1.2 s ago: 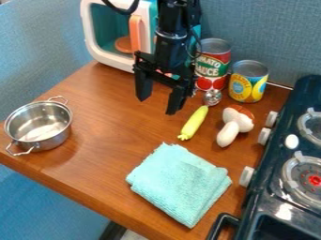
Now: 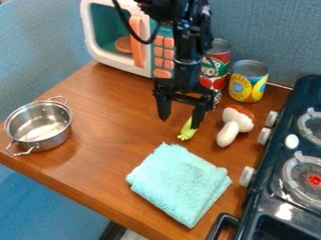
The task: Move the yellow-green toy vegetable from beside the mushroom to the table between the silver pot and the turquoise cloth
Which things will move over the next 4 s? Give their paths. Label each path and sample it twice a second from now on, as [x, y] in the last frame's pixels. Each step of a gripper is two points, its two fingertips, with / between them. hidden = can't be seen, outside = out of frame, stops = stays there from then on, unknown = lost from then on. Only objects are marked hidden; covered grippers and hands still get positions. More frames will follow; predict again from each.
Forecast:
spoon with yellow-green vegetable-shaped handle: [200, 115] [199, 115] [197, 115] [191, 112] [147, 106] [114, 131] [100, 145] [106, 141] [112, 137]
black robot gripper: [164, 120]/[194, 128] [168, 126]/[193, 133] [172, 130]/[191, 136] [171, 130]/[186, 135] [131, 121]/[148, 125] [90, 142]/[107, 149] [73, 160]/[90, 166] [79, 148]/[101, 154] [85, 136]/[112, 142]

